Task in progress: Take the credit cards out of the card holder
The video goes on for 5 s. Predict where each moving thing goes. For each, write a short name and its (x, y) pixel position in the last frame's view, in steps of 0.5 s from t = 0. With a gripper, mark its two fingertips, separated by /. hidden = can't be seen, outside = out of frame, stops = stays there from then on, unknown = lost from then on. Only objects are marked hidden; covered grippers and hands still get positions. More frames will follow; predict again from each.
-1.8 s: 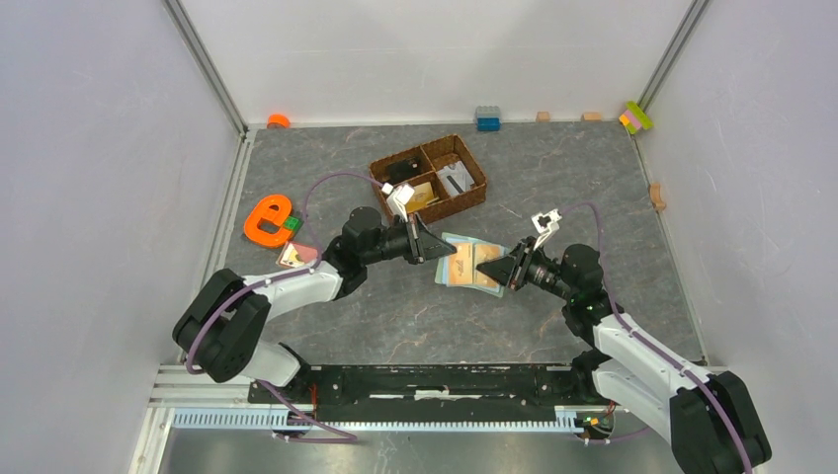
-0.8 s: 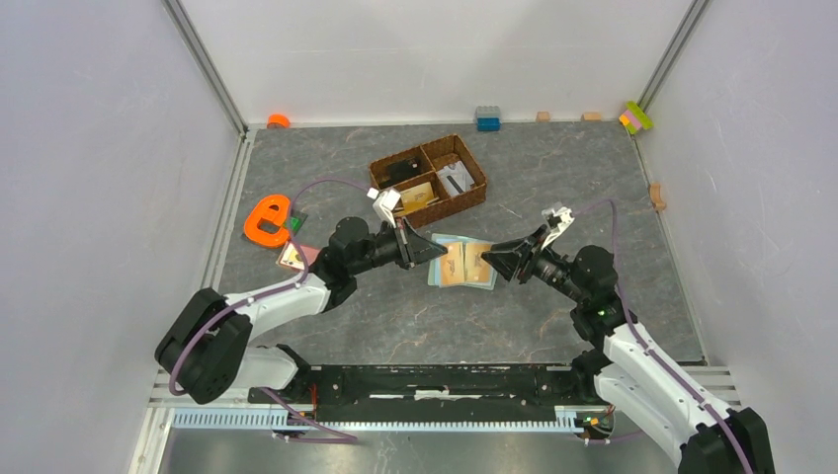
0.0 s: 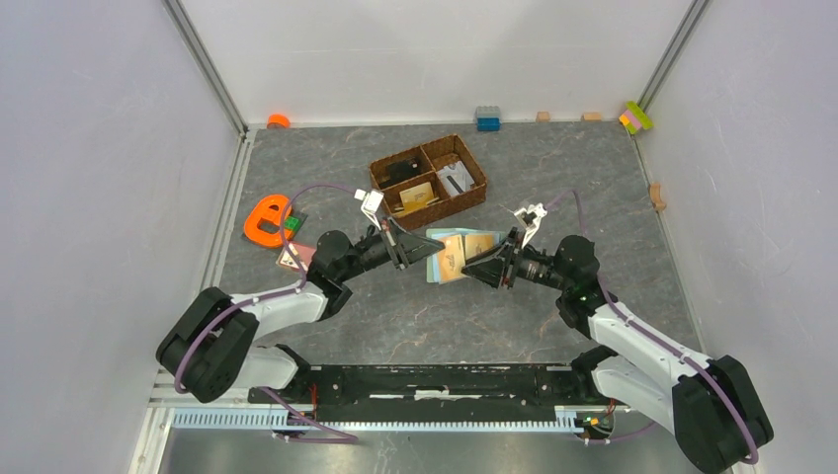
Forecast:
light blue card holder: (462, 255) (463, 254) (465, 255) (466, 254) (465, 255) (470, 264) (466, 262) (462, 259) (462, 259) (461, 257) (427, 241)
orange credit card: (450, 258) (452, 258) (454, 257) (456, 257) (456, 258) (462, 268) (466, 264) (470, 261) (470, 260) (472, 259) (483, 246)
orange credit card: (479, 253) (482, 251) (483, 251) (483, 250) (481, 251) (488, 263) (484, 260) (481, 257) (481, 256) (479, 254) (442, 234)
robot's left gripper: (443, 244)/(443, 244) (443, 242)/(443, 242) (447, 244)/(449, 247) (451, 247)/(451, 247) (450, 250)/(451, 250) (459, 259)/(459, 260) (454, 260)/(454, 260) (447, 253)/(447, 253) (447, 252)/(447, 253) (447, 252)/(448, 252) (423, 236)/(423, 236)
robot's right gripper: (463, 268)/(466, 262) (461, 267)/(461, 266) (462, 268)/(462, 268) (469, 262)/(469, 262) (471, 260)/(472, 258) (473, 264)/(473, 259) (471, 263)/(471, 263) (480, 257)/(480, 257) (480, 258)/(480, 257) (471, 267)/(471, 267) (481, 251)/(481, 251)

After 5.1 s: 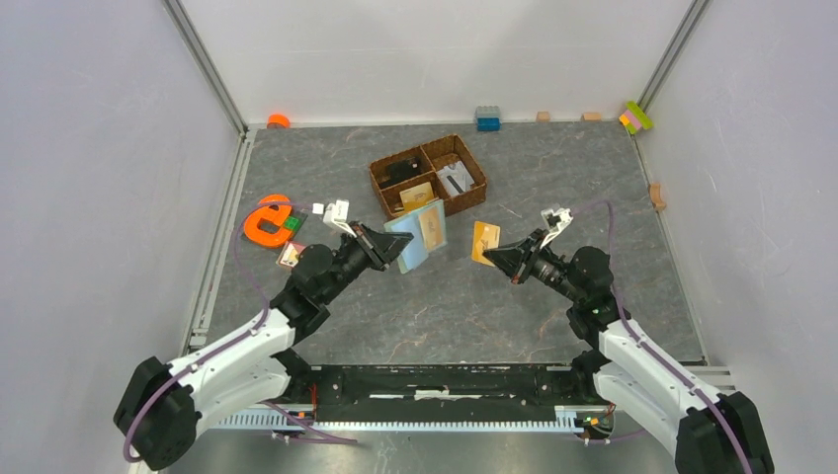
light blue card holder: (418, 236) (396, 232) (374, 229) (368, 229) (368, 229) (368, 229) (368, 229) (367, 230) (365, 230) (369, 231) (380, 239)
orange credit card: (486, 242) (458, 210) (430, 179) (412, 144) hidden hidden hidden hidden hidden hidden (412, 198)
orange credit card: (431, 228) (408, 223) (386, 217) (379, 217) (380, 217) (380, 217) (378, 218) (378, 218) (377, 219) (382, 220) (392, 228)
robot's left gripper: (409, 233)/(410, 233) (379, 227)/(380, 227) (365, 228)/(365, 228) (362, 231)/(363, 231) (363, 231)/(363, 231) (362, 230)/(362, 230) (363, 231)/(363, 230) (363, 231)/(364, 231) stops
robot's right gripper: (485, 250)/(485, 250) (476, 251)/(476, 251) (432, 192)/(432, 192) (415, 150)/(415, 150) (410, 168)/(410, 168) (418, 182)/(418, 182) (424, 188)/(424, 188) (422, 188)/(422, 188) (419, 195)/(416, 186) (422, 191)/(425, 172) (424, 262)/(447, 234)

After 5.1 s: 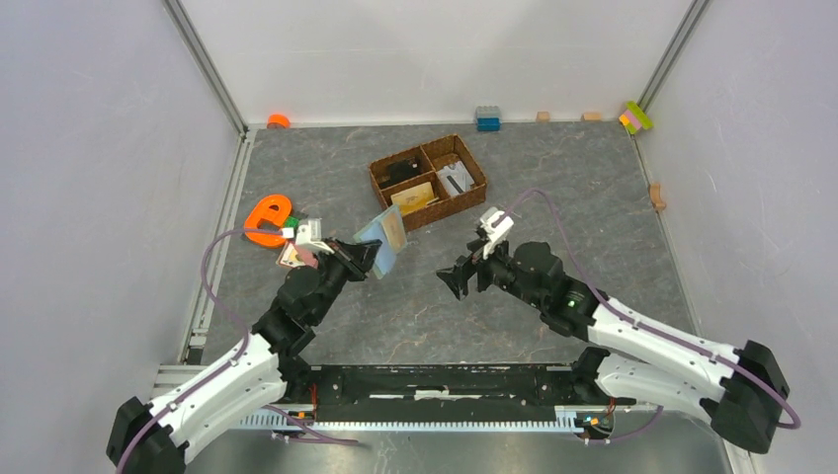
light blue card holder: (382, 241) (396, 257) (409, 272) (417, 282) (424, 266) (447, 266) (438, 274) (426, 272) (431, 285) (435, 286) (436, 279)
orange credit card: (394, 230) (408, 249) (421, 265) (430, 277) (437, 258) (460, 260) (453, 268) (440, 266) (448, 280) stops
robot's left gripper: (377, 240)/(378, 239) (398, 261)/(398, 261) (403, 273)/(403, 273) (409, 278)/(409, 278) (417, 254)/(418, 254) (439, 261)/(440, 261) (430, 278)/(431, 278) (409, 272)/(410, 272) (422, 289)/(423, 290) (414, 279)/(415, 280) (384, 255)/(405, 258)
robot's right gripper: (438, 270)/(466, 245) (450, 278)/(477, 260) (462, 278)/(493, 261) (464, 283)/(489, 269) (447, 230)/(479, 213) (460, 260)/(484, 237) (458, 280)/(474, 250) (455, 286)/(467, 255) (455, 290)/(459, 266) (456, 285)/(456, 285) (454, 278)/(454, 278)

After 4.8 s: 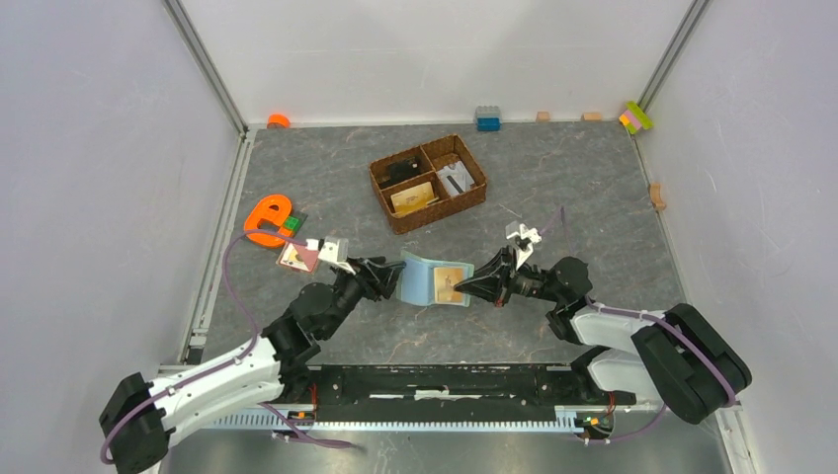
orange credit card: (449, 284) (450, 278) (450, 274) (449, 275) (448, 277) (447, 279) (446, 280) (441, 282) (436, 283) (429, 281) (421, 271)
robot's left gripper: (385, 257)/(403, 261) (381, 258)/(401, 262) (408, 275)/(419, 287) (422, 279)/(432, 292) (432, 277)/(437, 285) (431, 271)/(437, 278) (436, 274)/(436, 274) (442, 280)/(442, 280) (433, 281)/(433, 281) (422, 275)/(422, 275) (413, 266)/(413, 266)

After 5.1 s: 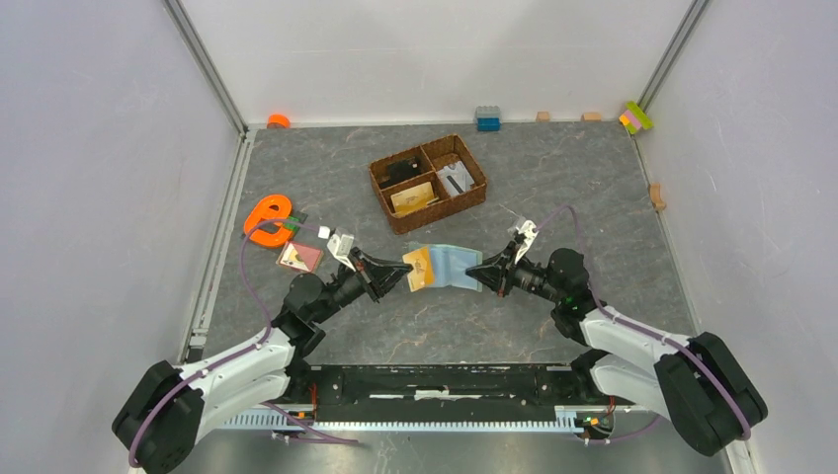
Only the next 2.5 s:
light blue card holder: (448, 267) (467, 245) (480, 238) (493, 234) (510, 227) (520, 224)
orange credit card: (419, 268) (411, 231) hidden (410, 194) stops
robot's left gripper: (410, 263)/(410, 263) (405, 228)/(405, 228) (411, 204)/(411, 204) (423, 186)/(423, 186) (417, 191)/(417, 191) (418, 188)/(420, 193)
robot's right gripper: (468, 268)/(468, 267) (488, 252)/(489, 251) (502, 246)/(502, 246) (513, 245)/(513, 245) (528, 242)/(529, 242) (538, 242)/(538, 242)

